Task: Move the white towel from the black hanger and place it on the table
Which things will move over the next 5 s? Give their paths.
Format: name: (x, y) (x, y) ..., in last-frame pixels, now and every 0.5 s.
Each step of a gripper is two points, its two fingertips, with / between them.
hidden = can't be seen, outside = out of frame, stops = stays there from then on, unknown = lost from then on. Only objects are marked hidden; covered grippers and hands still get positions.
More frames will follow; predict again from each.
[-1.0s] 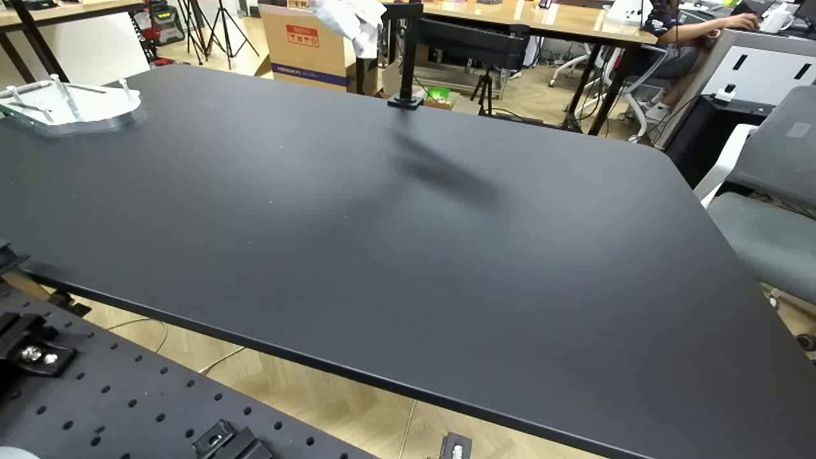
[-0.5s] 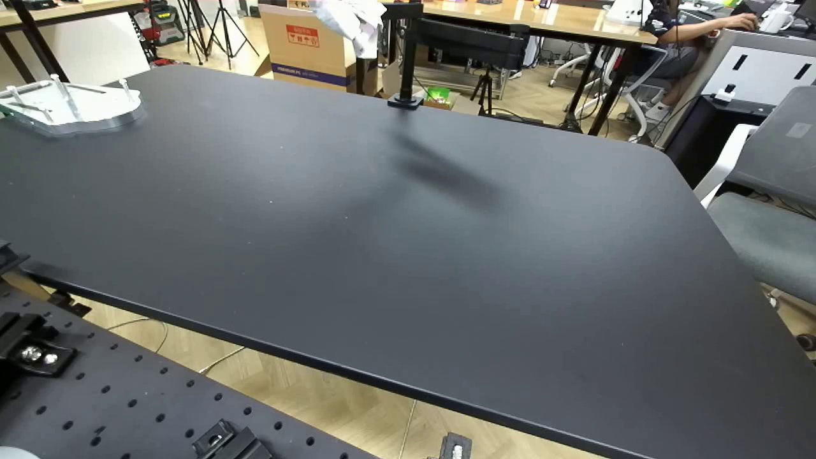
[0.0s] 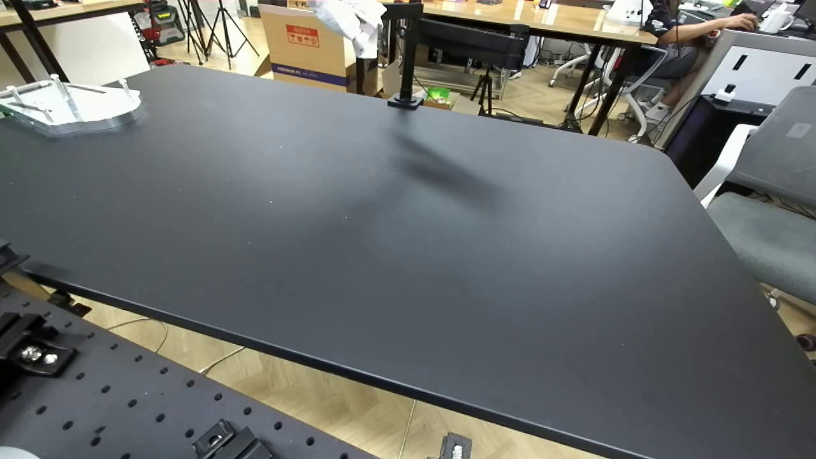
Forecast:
white towel: (352, 18) (352, 18) (352, 18) (352, 18) (352, 18) (352, 18) (351, 17) (340, 15) (297, 31) (224, 70) (253, 108)
black robot gripper: outside outside outside outside outside outside outside outside outside (211, 19)/(218, 19) (244, 60)/(256, 60)

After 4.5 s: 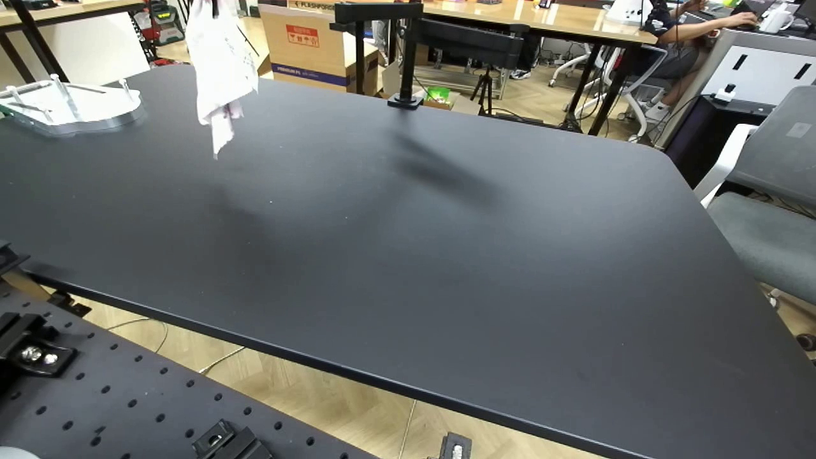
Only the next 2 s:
white towel: (222, 68) (251, 105) (280, 143) (293, 160) (293, 162)
black robot gripper: (209, 17)/(216, 17) (242, 57)/(253, 57) (275, 97)/(291, 97) (270, 97)/(307, 98) (251, 80)/(309, 82)

